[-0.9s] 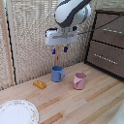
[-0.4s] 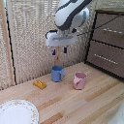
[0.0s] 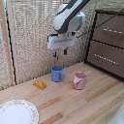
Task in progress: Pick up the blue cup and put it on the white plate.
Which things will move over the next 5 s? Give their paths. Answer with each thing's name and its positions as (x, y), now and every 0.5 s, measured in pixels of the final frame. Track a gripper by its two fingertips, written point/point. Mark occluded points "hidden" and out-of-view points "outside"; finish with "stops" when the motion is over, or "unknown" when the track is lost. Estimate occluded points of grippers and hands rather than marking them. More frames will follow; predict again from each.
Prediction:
blue cup: (57, 74) (57, 74) (57, 74) (57, 74) (57, 74) (56, 72) (55, 62) (50, 54) (40, 65) (29, 81) (17, 97)
gripper: (65, 54)/(56, 56) (65, 61)/(56, 64) (64, 64)/(56, 66) (66, 67)/(58, 69) (64, 71)/(59, 73) (60, 71)/(60, 71) (60, 60)/(59, 60) (56, 52)/(55, 52) (45, 54)/(45, 54) (33, 69)/(32, 69) (23, 91)/(22, 92)

